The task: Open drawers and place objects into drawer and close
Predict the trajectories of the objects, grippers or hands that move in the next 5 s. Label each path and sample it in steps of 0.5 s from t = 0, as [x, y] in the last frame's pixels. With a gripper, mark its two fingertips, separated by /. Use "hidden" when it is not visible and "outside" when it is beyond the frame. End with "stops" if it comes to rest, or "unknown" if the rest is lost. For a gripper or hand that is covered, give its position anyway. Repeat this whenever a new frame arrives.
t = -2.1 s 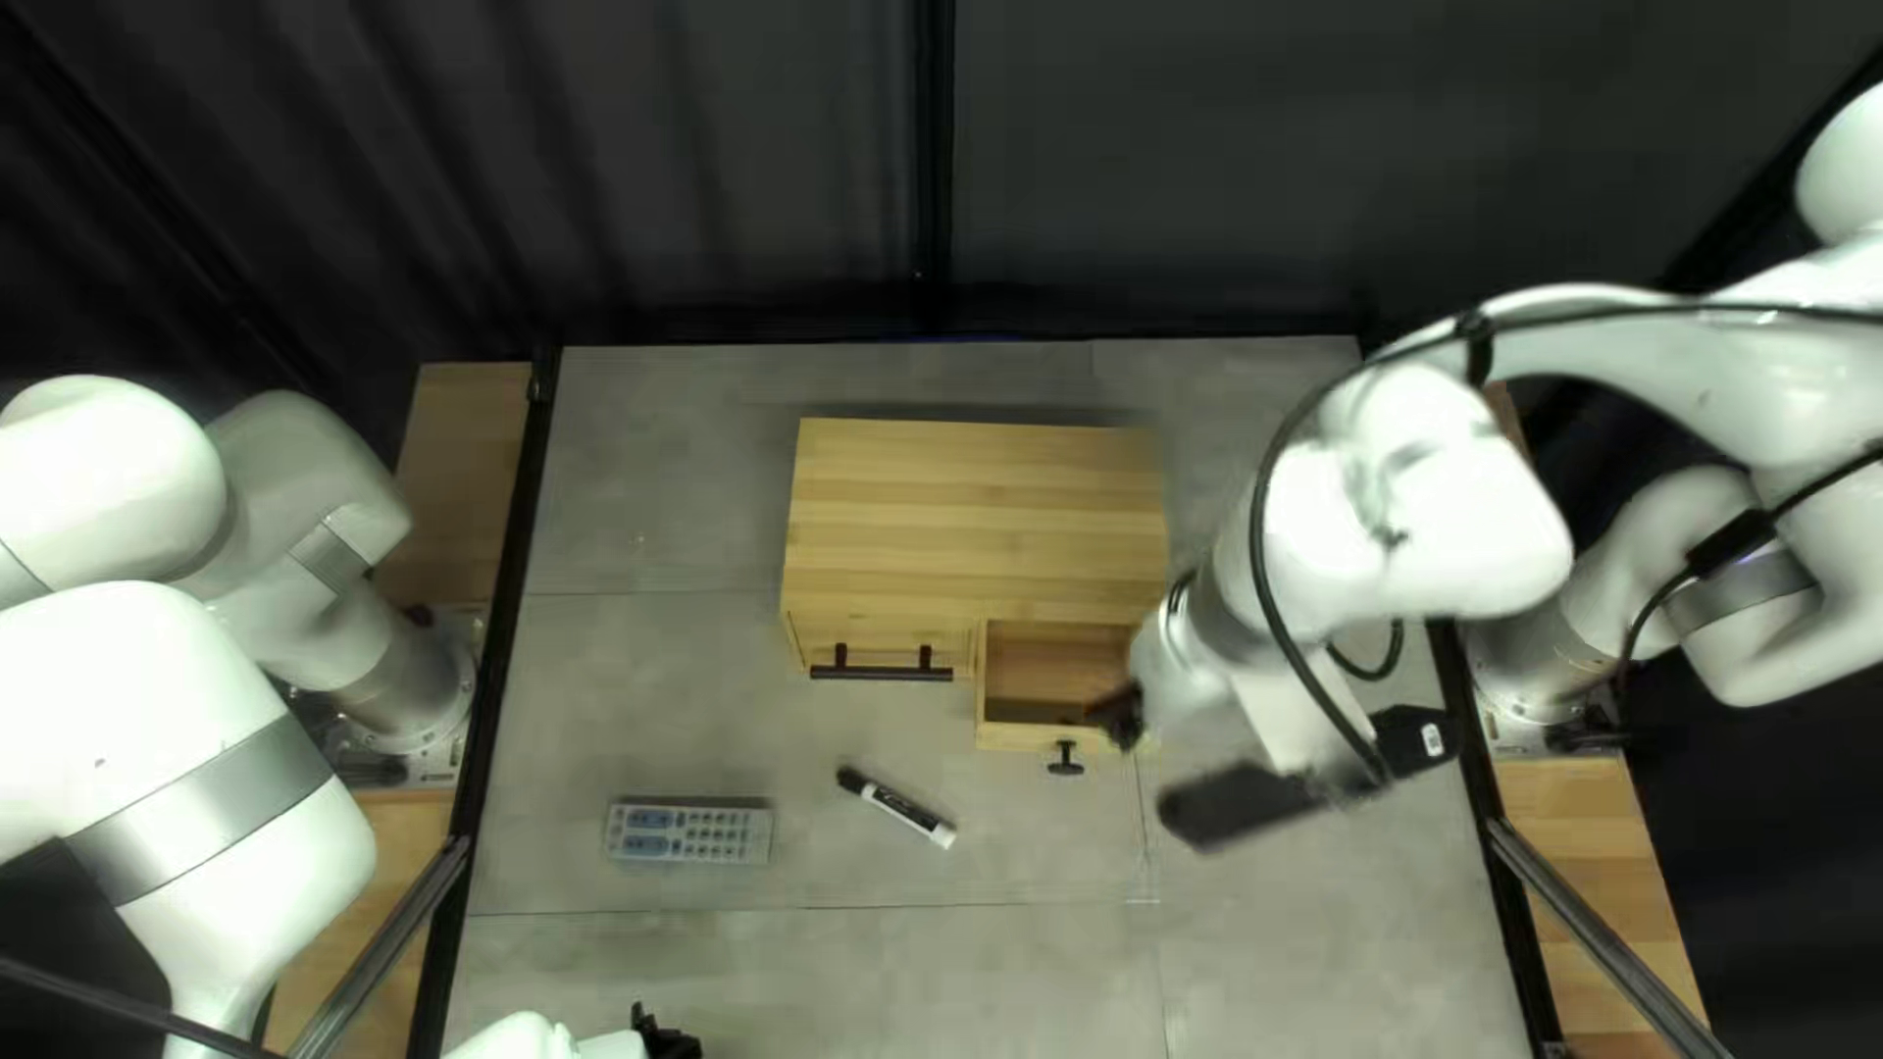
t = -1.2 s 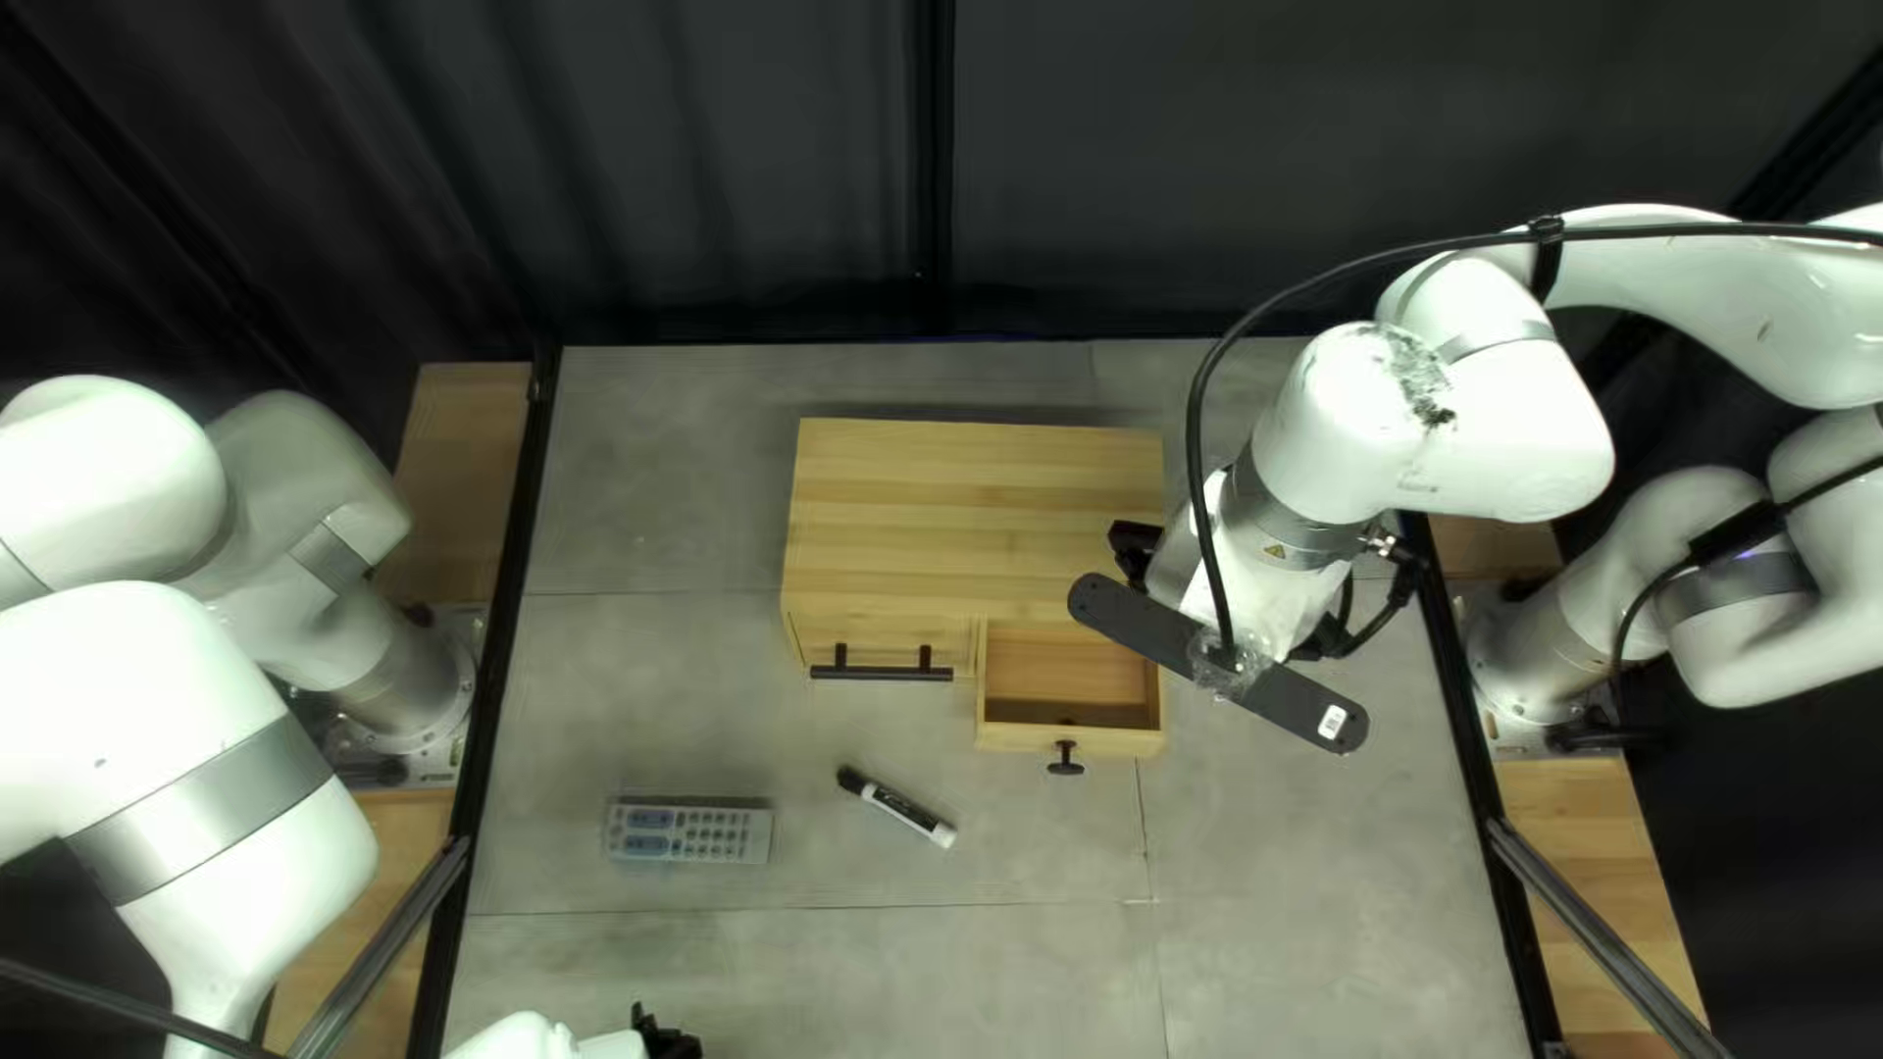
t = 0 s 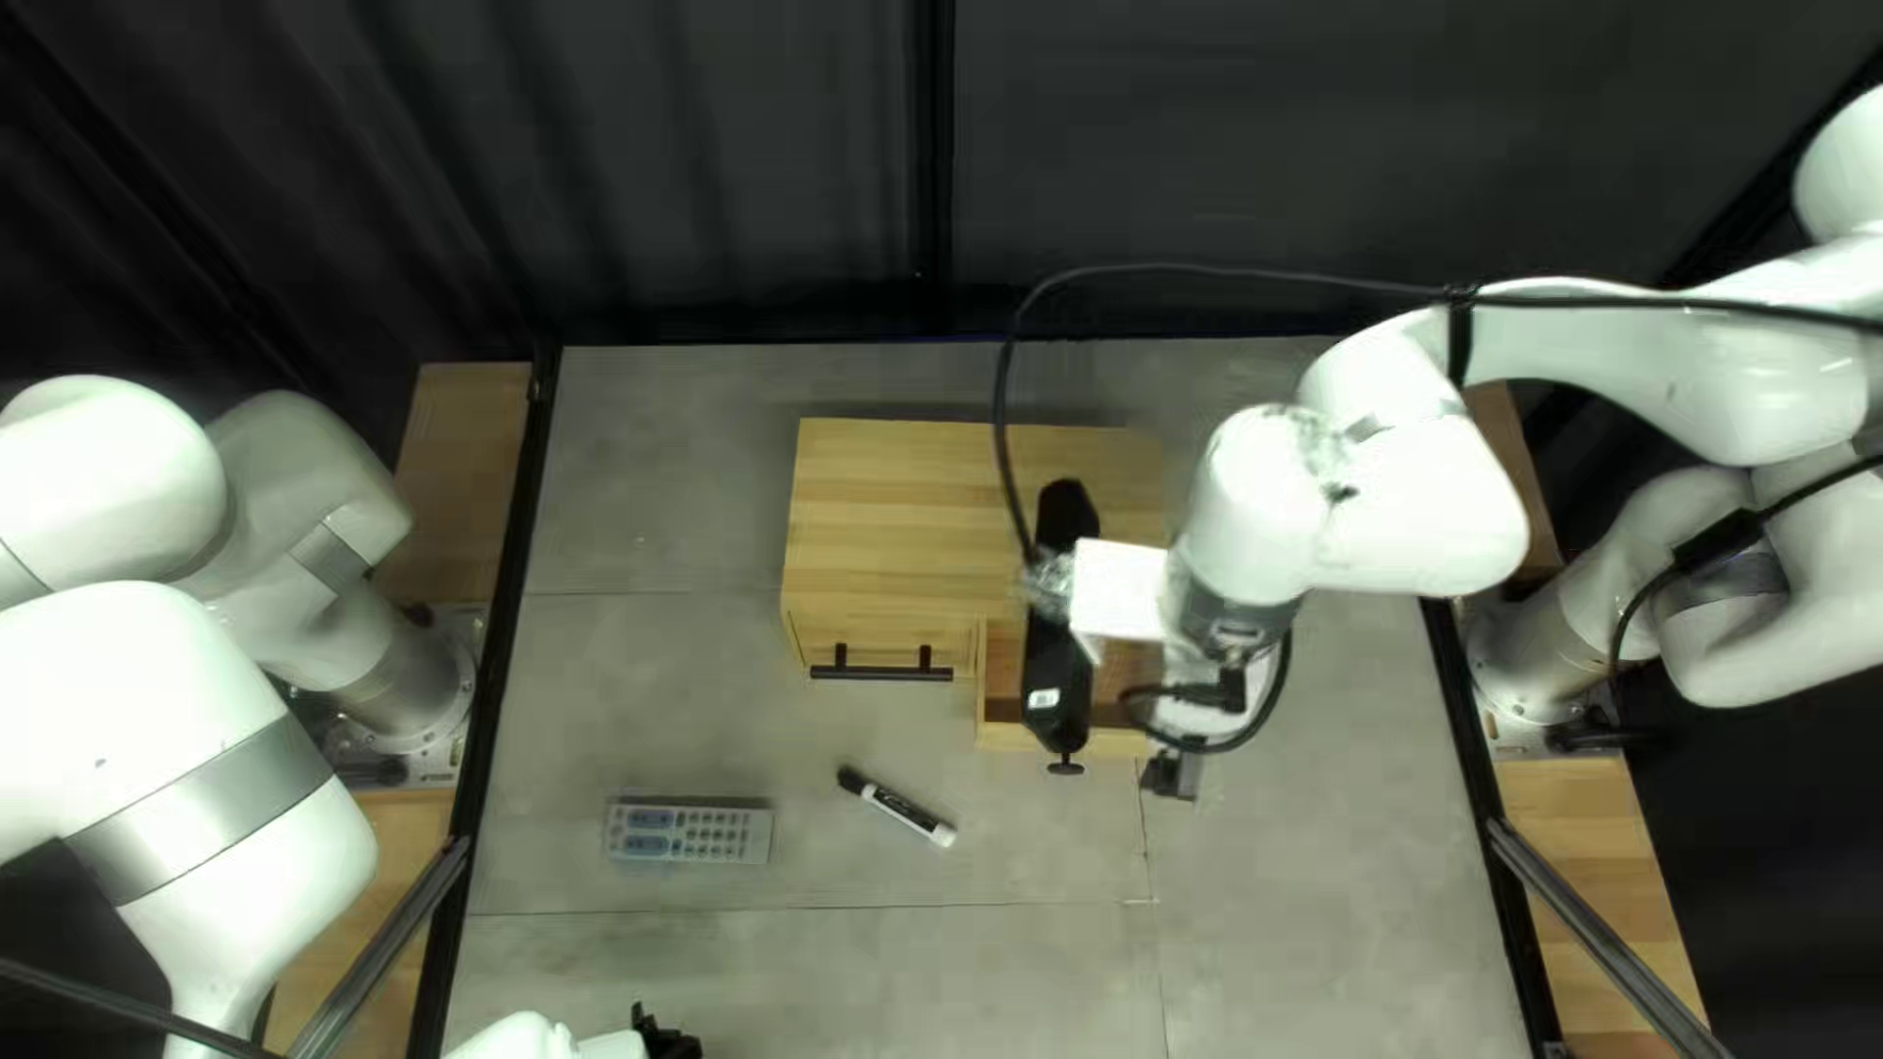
right gripper: [1159, 635]/[1159, 718] [1091, 706]/[1089, 786] [1074, 718]/[1071, 794] [1070, 727]/[1067, 788] [1067, 736]/[1064, 783] [1066, 746]/[1064, 779] [1067, 756]/[1067, 777] [1069, 761]/[1069, 783] [1074, 732]/[1074, 786] [1073, 725]/[1073, 790] [1068, 756]/[1068, 783]

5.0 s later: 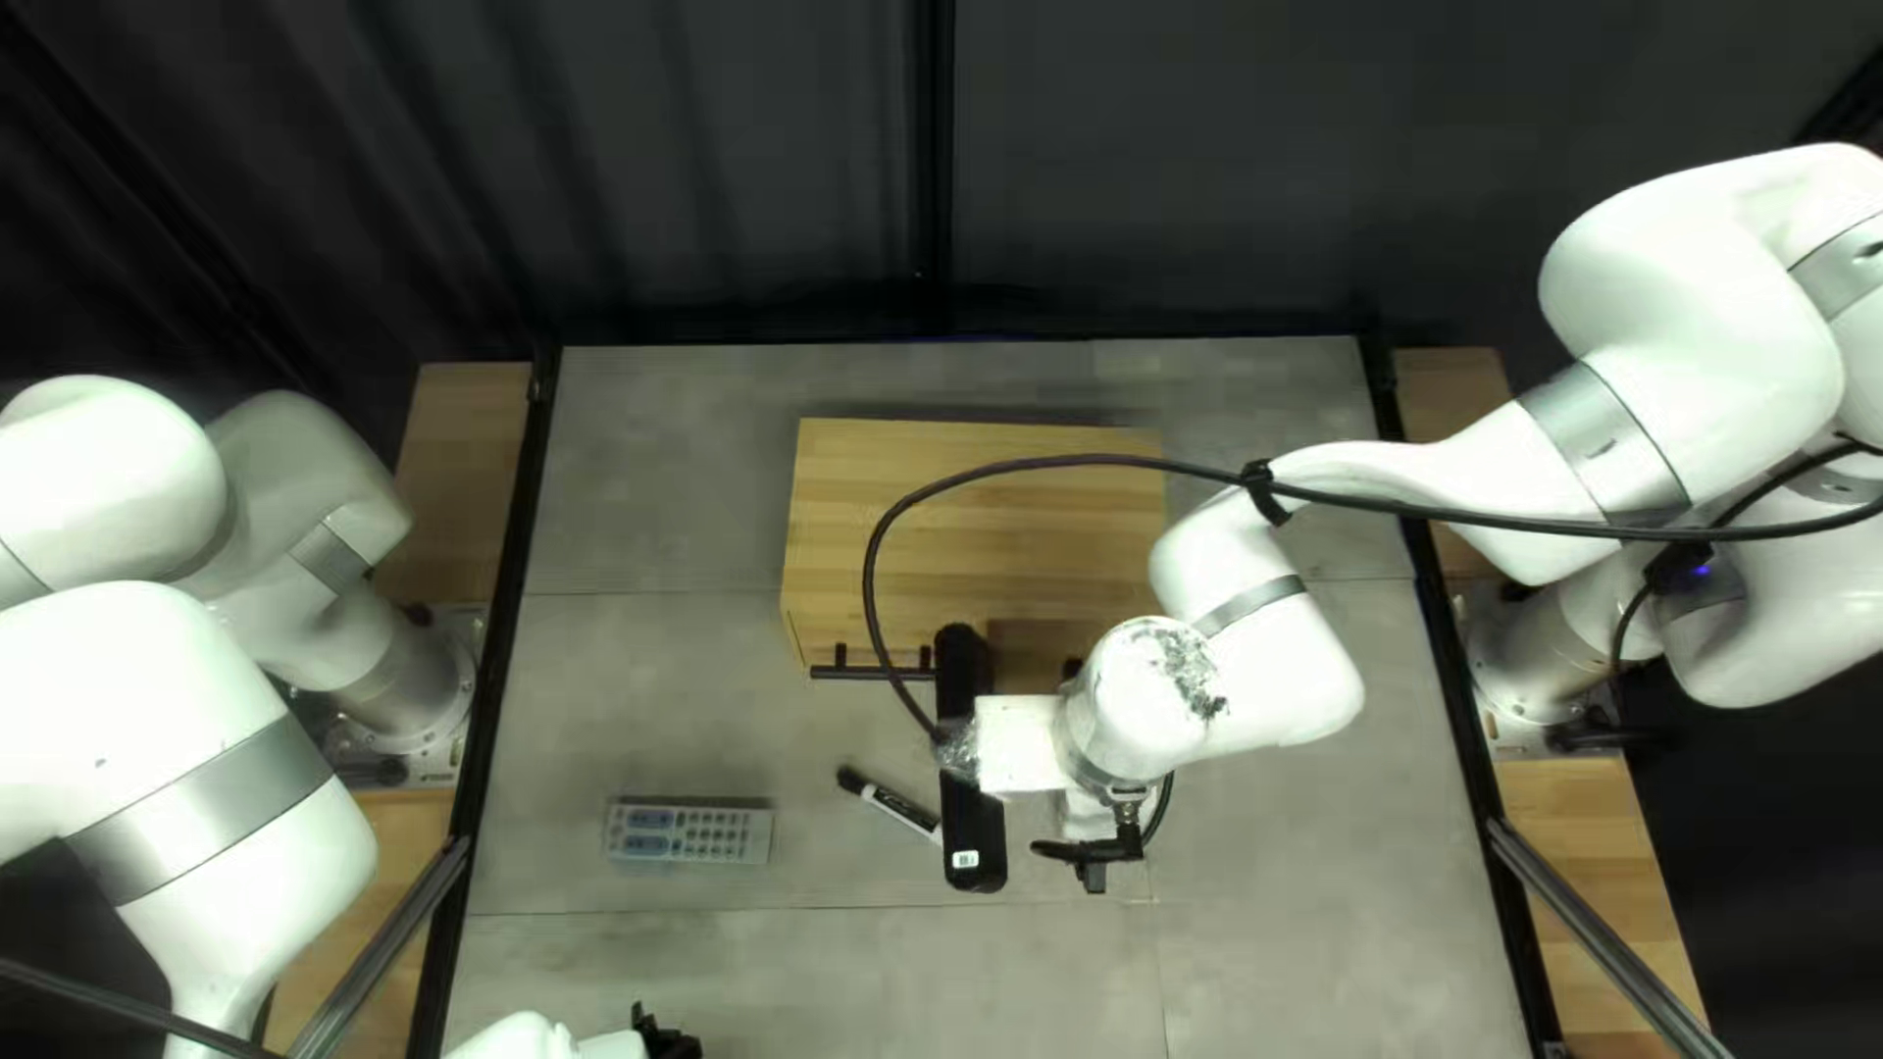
right gripper: [1068, 759]/[1068, 782] [1068, 773]/[1068, 791] [1071, 785]/[1071, 802] [1085, 740]/[1085, 789] [1078, 723]/[1078, 797] [1071, 738]/[1071, 807] [1071, 758]/[1071, 793] [1070, 773]/[1070, 801] [1068, 788]/[1068, 809] [1070, 799]/[1070, 821] [1080, 730]/[1080, 792]

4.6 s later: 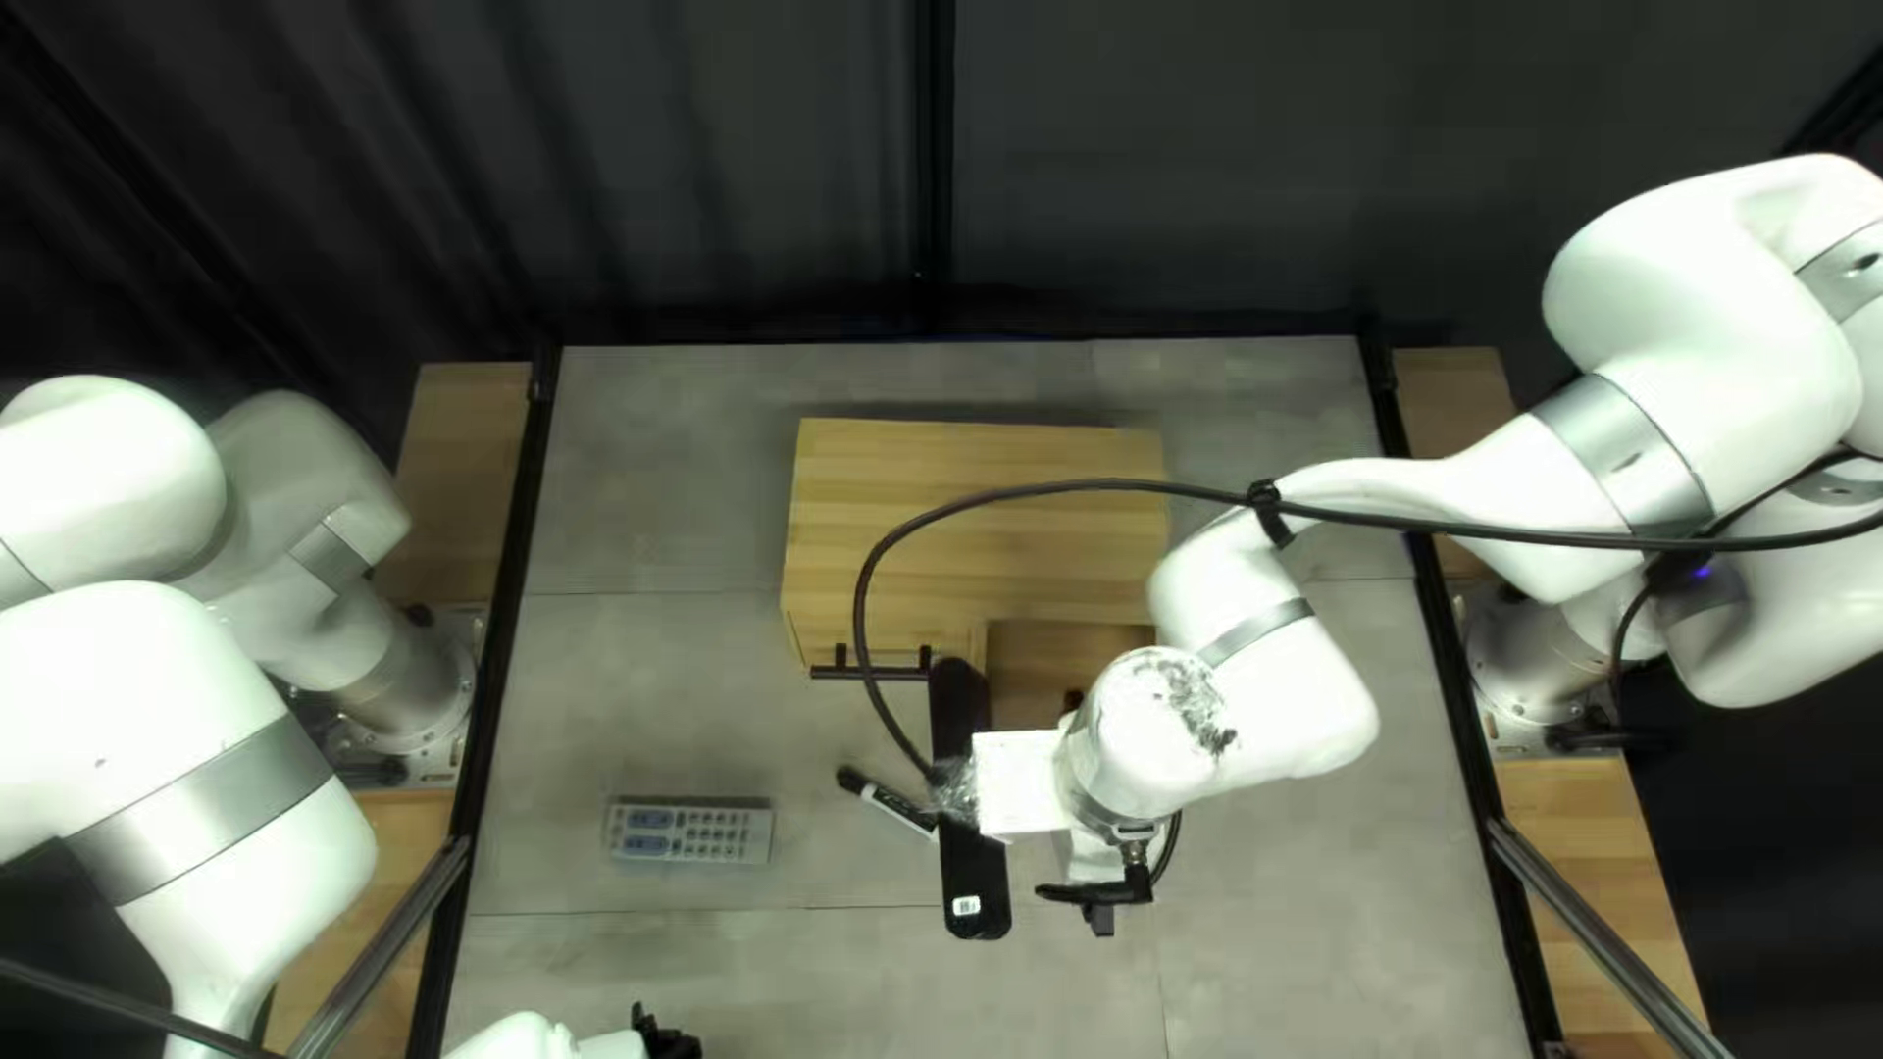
right gripper: [1071, 800]/[1071, 824] [1082, 712]/[1082, 784] [1068, 733]/[1068, 806] [1067, 755]/[1067, 809] [1066, 777]/[1066, 812] [1066, 796]/[1066, 817] [1073, 791]/[1073, 824] [1108, 717]/[1108, 778] [1201, 656]/[1207, 735] [1294, 831]/[1328, 897] [1380, 991]/[1439, 1047]

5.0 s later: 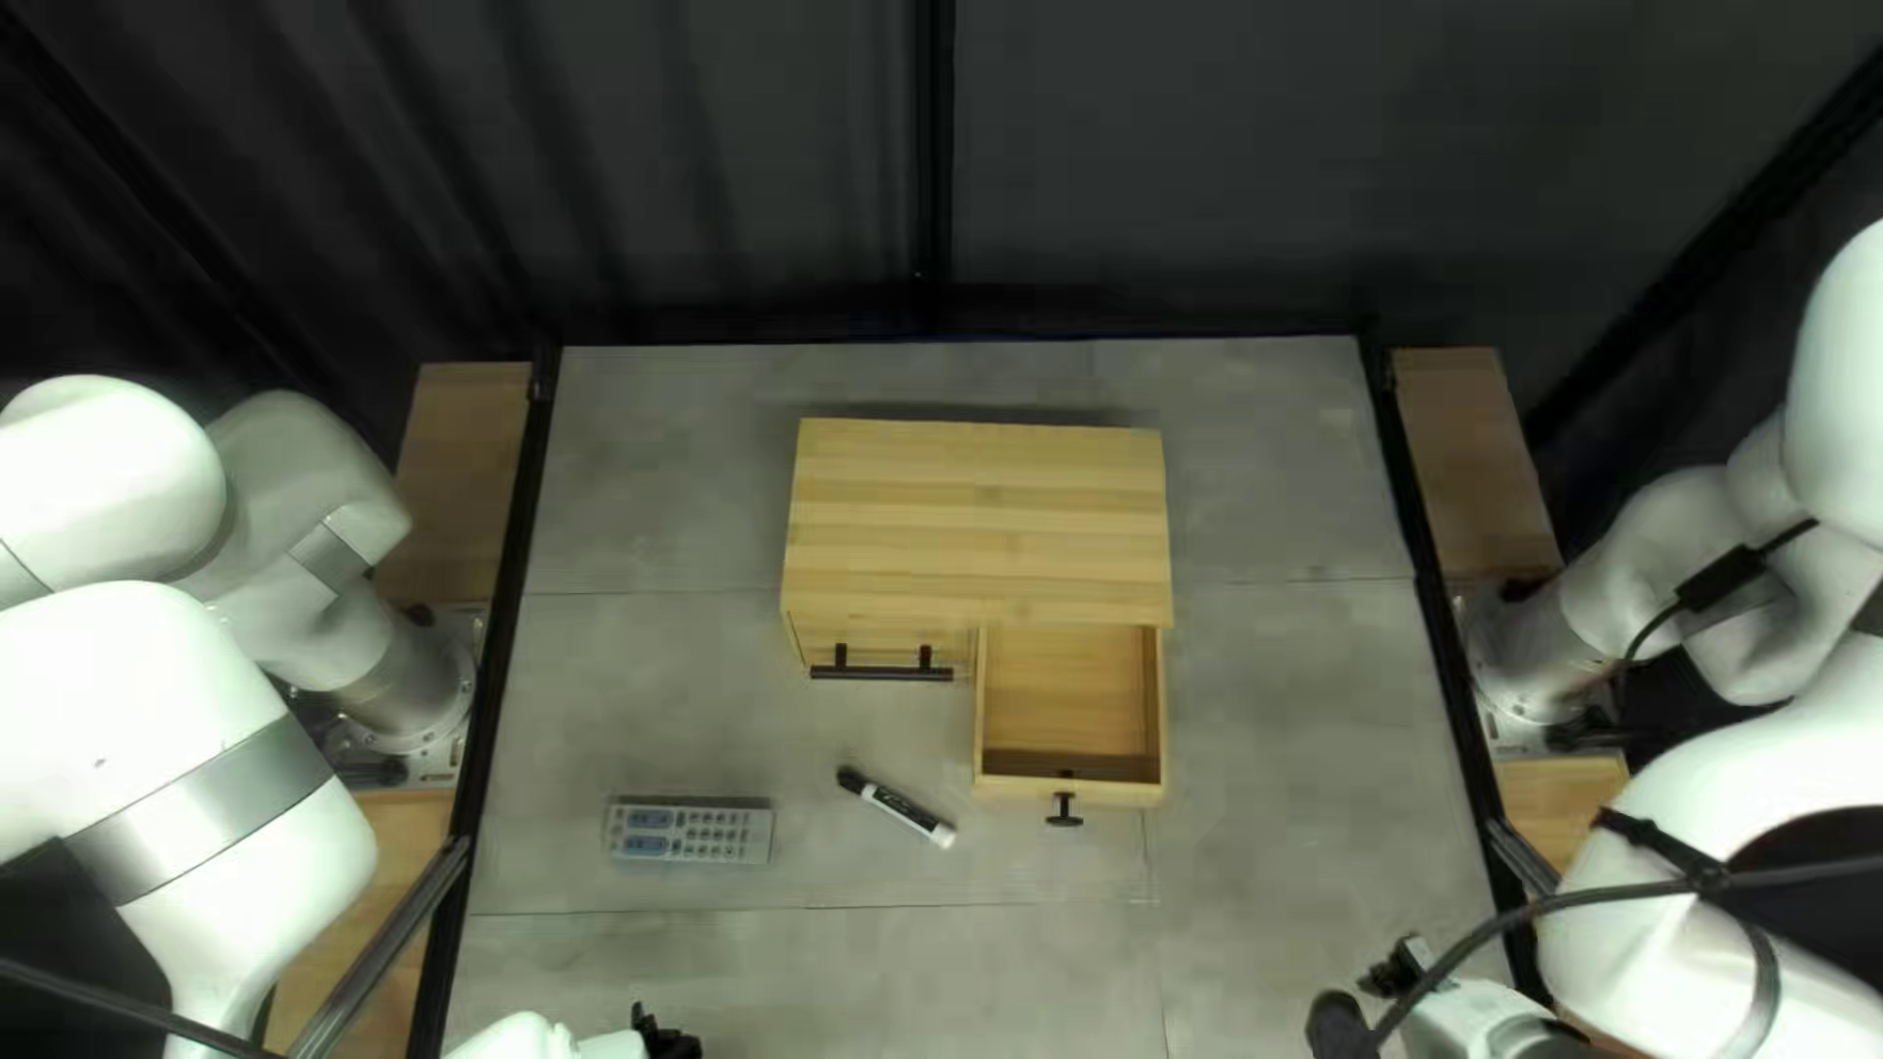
gray remote control: [688, 832] [688, 832] [688, 832] hidden hidden hidden hidden [688, 832] [688, 832] [696, 839] [738, 868]
left gripper: outside outside [653, 980]/[603, 1053] [665, 930]/[622, 1011] [682, 864]/[648, 956] [700, 809]/[677, 909] [716, 796]/[705, 894] [723, 788]/[714, 881] [719, 793]/[711, 871] [721, 810]/[711, 872] [767, 848]/[733, 891]

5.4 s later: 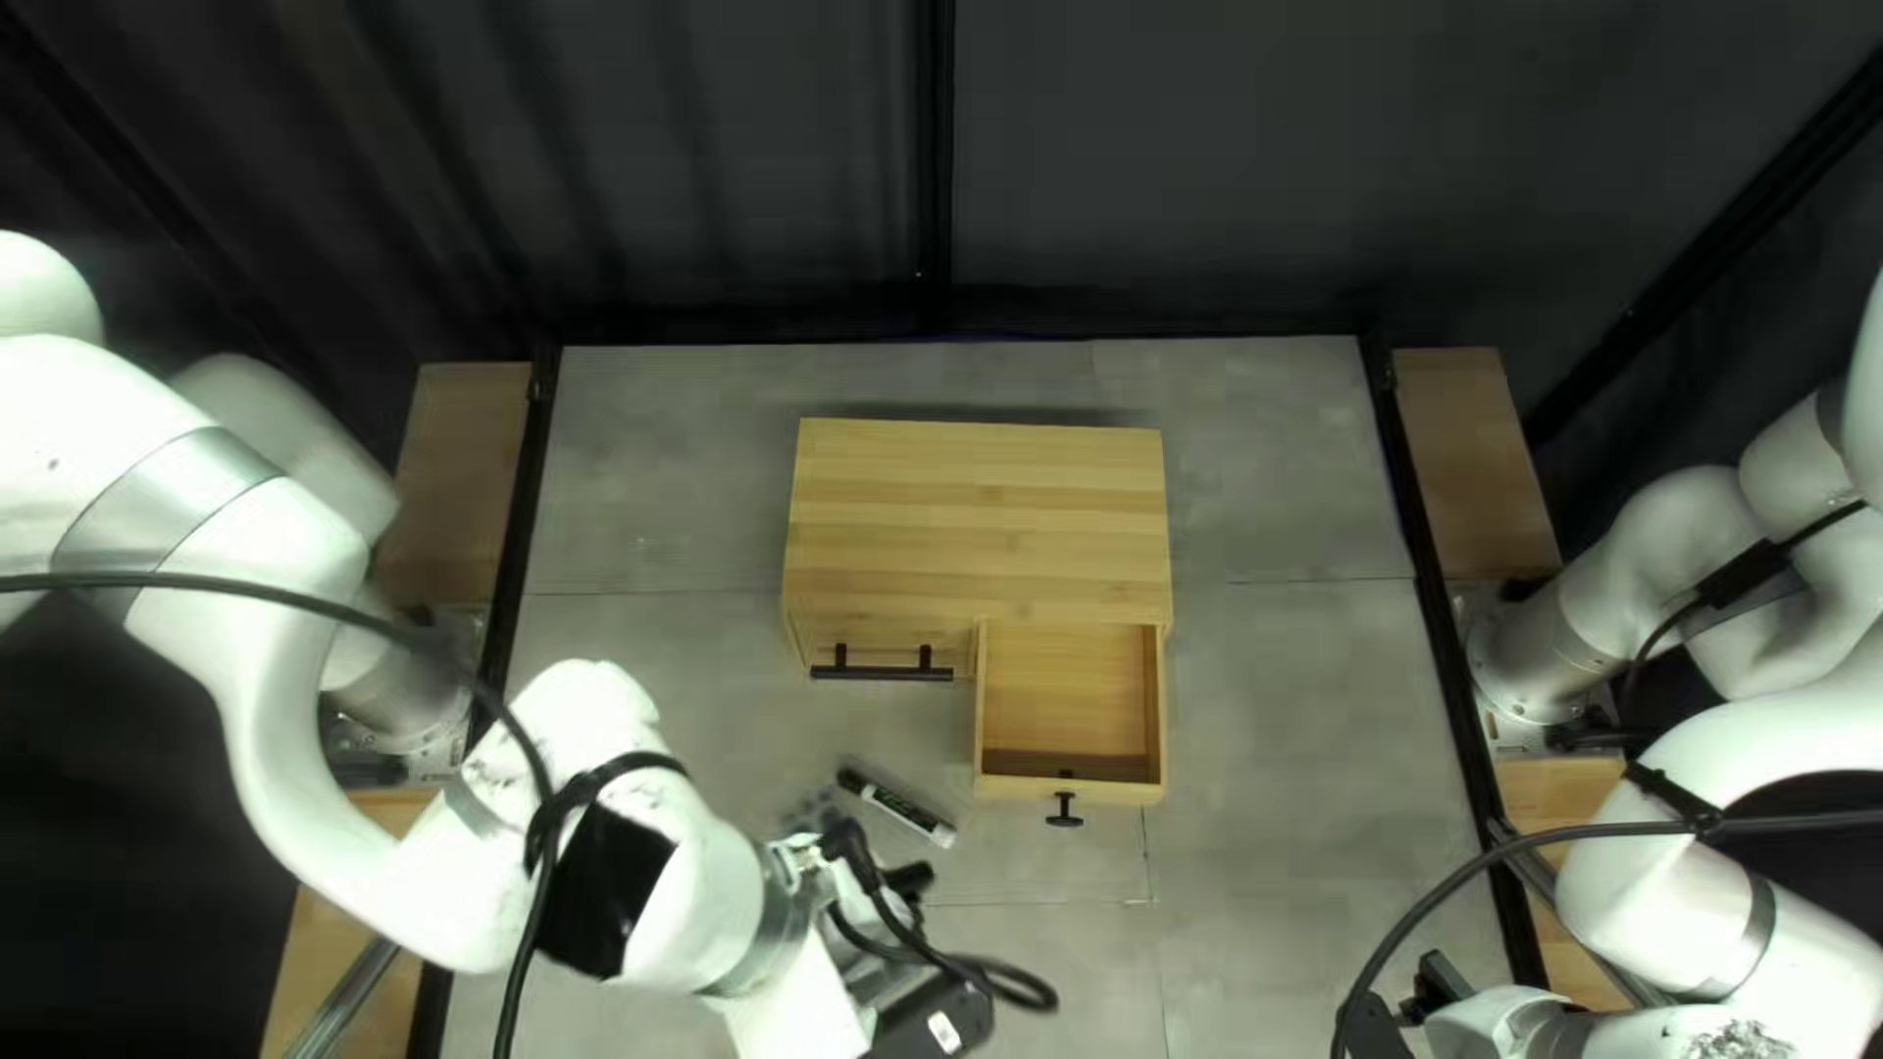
gray remote control: [780, 868] [921, 865] hidden [1076, 770] [1072, 742] [1078, 731] [1086, 721] hidden hidden hidden [1041, 685]
left gripper: [809, 880]/[750, 847] [986, 849]/[916, 841] [1063, 798]/[993, 805] [1103, 750]/[1032, 765] [1101, 728]/[1031, 742] [1108, 719]/[1040, 731] [1116, 707]/[1049, 718] [1104, 694]/[1038, 704] [1093, 681]/[1028, 690] [1084, 672]/[1019, 681] [1075, 665]/[1010, 674]

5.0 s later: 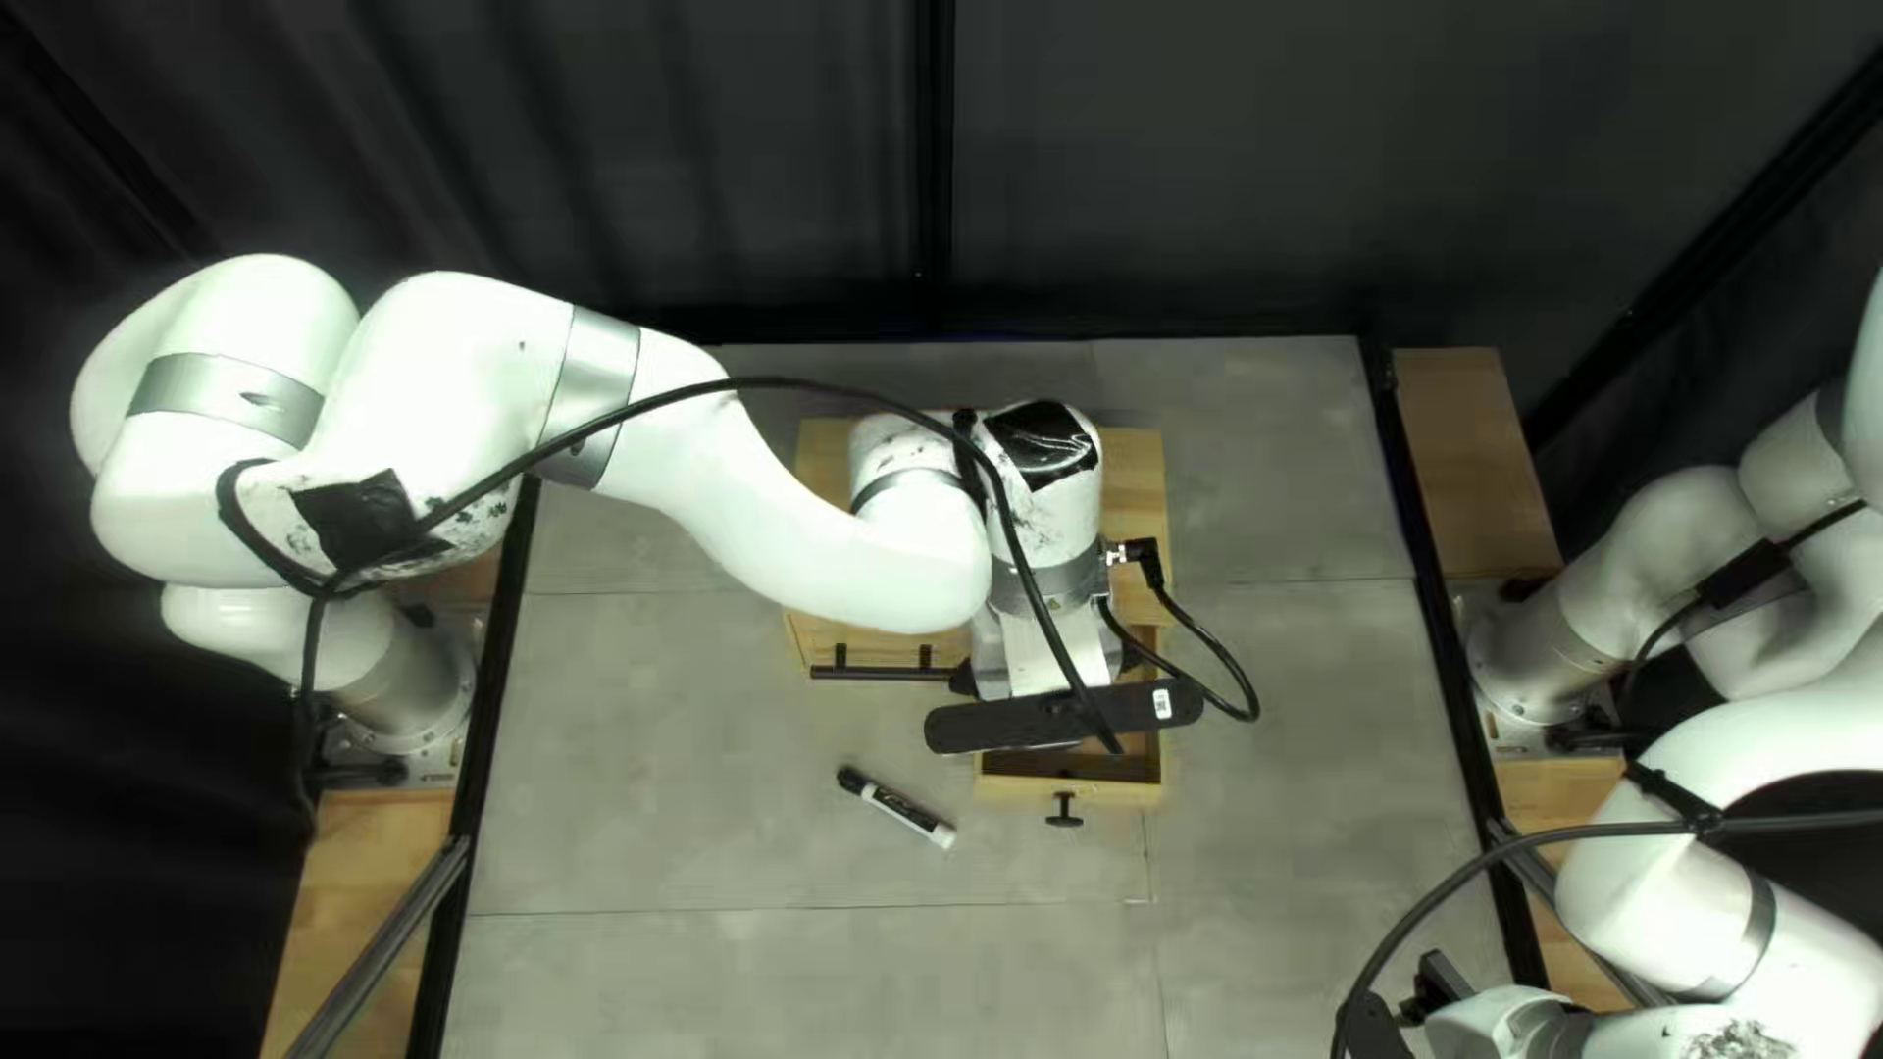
left gripper: [1074, 665]/[1009, 674] [1084, 667]/[999, 677] [1087, 668]/[985, 681] [1050, 689]/[943, 717] [953, 767]/[870, 836] [929, 763]/[865, 840] [905, 759]/[860, 844] [884, 756]/[855, 846] [879, 755]/[848, 841] [873, 754]/[841, 837] [868, 753]/[835, 832]

